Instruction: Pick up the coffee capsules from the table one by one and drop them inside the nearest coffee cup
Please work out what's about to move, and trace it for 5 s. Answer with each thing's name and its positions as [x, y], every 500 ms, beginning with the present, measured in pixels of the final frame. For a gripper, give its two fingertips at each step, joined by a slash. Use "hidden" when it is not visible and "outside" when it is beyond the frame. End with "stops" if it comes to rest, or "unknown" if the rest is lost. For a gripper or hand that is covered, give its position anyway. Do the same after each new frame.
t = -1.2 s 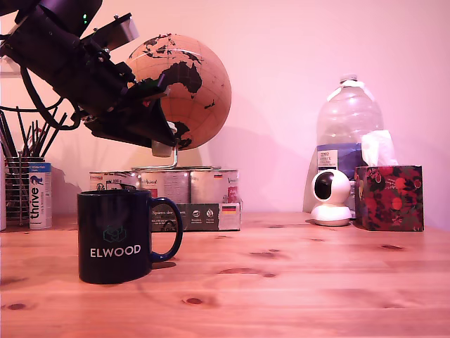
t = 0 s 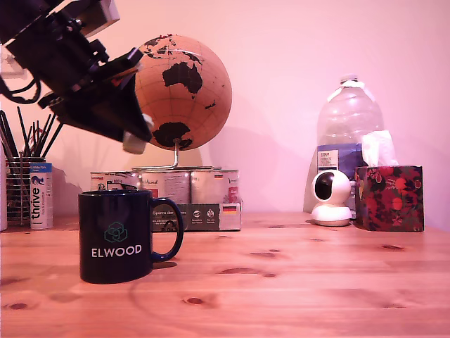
white coffee capsule: [138, 134] [119, 144] [105, 154] [101, 158] [110, 167] [118, 183] [117, 195] hidden hidden hidden hidden
gripper: [134, 143]/[147, 139] [113, 154]/[127, 151] [101, 161]/[115, 159] [89, 172]/[103, 170] [104, 184]/[118, 183] [110, 204]/[124, 204] [109, 208]/[122, 208] [110, 203]/[135, 203] [115, 165]/[141, 164] [122, 87]/[126, 85] [64, 85]/[65, 85]

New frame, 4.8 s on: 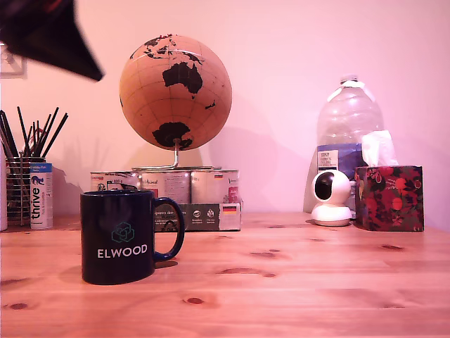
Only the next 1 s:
gripper: [96, 78]/[96, 78] outside outside

